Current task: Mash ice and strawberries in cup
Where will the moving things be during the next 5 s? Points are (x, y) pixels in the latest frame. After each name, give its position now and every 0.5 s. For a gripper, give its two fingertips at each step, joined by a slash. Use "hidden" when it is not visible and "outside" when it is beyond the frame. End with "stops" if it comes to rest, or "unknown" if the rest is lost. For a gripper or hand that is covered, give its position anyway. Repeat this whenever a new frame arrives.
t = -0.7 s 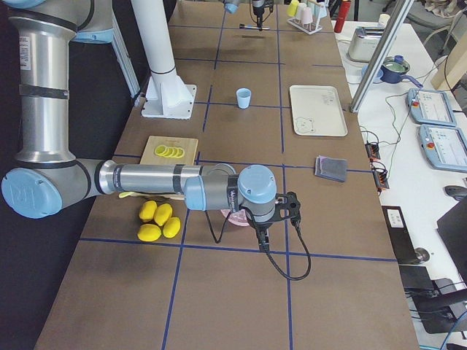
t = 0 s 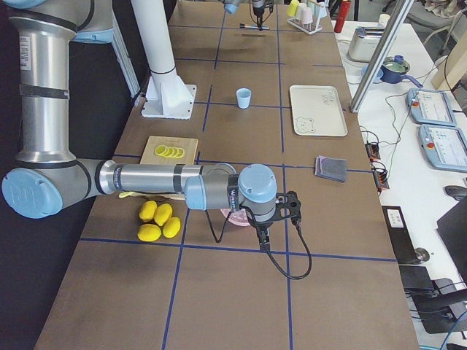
robot's left gripper: (261, 29)/(261, 31) (261, 27)/(261, 32) (261, 27)/(260, 34) (261, 24)/(259, 33) (263, 11)/(260, 19) outside/(259, 4) outside/(259, 1) stops
robot's right gripper: (261, 217)/(264, 244) (261, 217)/(265, 244) (262, 216)/(266, 243) (263, 216)/(267, 243) (263, 216)/(267, 243) (261, 218)/(265, 245) (258, 223)/(261, 250) (257, 227)/(259, 254) (257, 226)/(259, 254) (262, 223)/(265, 250) (264, 222)/(267, 249)

